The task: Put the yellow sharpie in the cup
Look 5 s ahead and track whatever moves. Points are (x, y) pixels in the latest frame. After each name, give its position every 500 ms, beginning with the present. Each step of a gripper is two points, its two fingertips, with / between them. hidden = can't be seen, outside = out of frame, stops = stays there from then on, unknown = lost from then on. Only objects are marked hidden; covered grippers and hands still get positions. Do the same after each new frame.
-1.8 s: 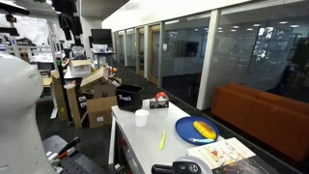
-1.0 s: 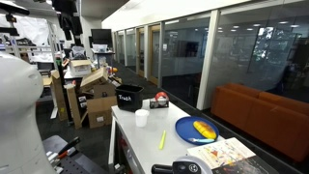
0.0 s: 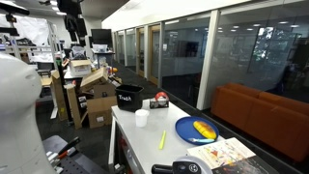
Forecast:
gripper: (85, 45)/(76, 41) (107, 61)/(99, 56) (126, 76)/(116, 72) (146, 79)/(134, 74) (153, 81)/(141, 76) (153, 81)/(141, 77) (159, 91)/(147, 86) (168, 106)/(156, 101) (176, 116)/(162, 110) stops

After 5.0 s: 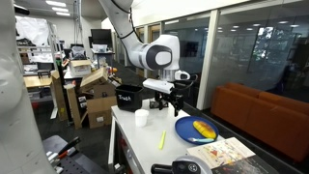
gripper: (176, 115)/(162, 110) (174, 117)/(160, 112) (170, 128)/(154, 123) (170, 135)/(154, 132) (170, 137)/(153, 135) (169, 138)/(152, 136) (169, 139)/(153, 138) (167, 140)/(154, 139) (163, 141)/(159, 140) (162, 140)/(160, 140) (163, 137)/(160, 137)

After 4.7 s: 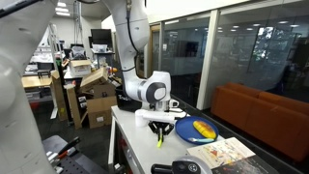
yellow sharpie: (160, 139) (160, 134) (159, 129) (159, 125) (161, 125) (164, 125) (163, 123) (158, 119) (155, 115) (152, 112) (147, 109)
gripper: (163, 140)/(160, 140) (162, 136)/(160, 135) (158, 129)/(156, 128) (160, 125)/(158, 124) (165, 123)/(163, 123) (170, 128)/(167, 127) (165, 124)/(163, 124) (159, 122)/(156, 121) (156, 118)/(153, 117) (152, 114)/(150, 113) (145, 111)/(143, 110)

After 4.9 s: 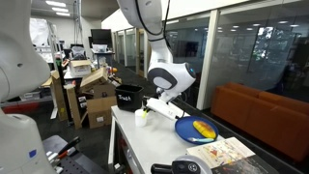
yellow sharpie: (147, 110) (145, 108) (143, 106) (141, 105) (139, 104) (140, 106) (141, 106) (142, 105) (143, 106) (144, 110) (144, 112)
gripper: (147, 112)/(145, 111) (141, 110)/(139, 109) (139, 108)/(137, 107) (141, 107)/(139, 106) (140, 106)/(138, 105) (140, 108)/(138, 108) (142, 108)/(140, 107) (142, 106)/(140, 105) (143, 106)/(141, 106) (145, 109)/(143, 109) (144, 111)/(141, 110)

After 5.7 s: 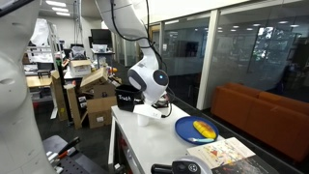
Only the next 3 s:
gripper: (146, 111)/(139, 110) (151, 110)/(138, 106) (155, 107)/(141, 104) (157, 109)/(143, 105) (158, 115)/(145, 109) (162, 120)/(150, 114) (170, 121)/(158, 114)

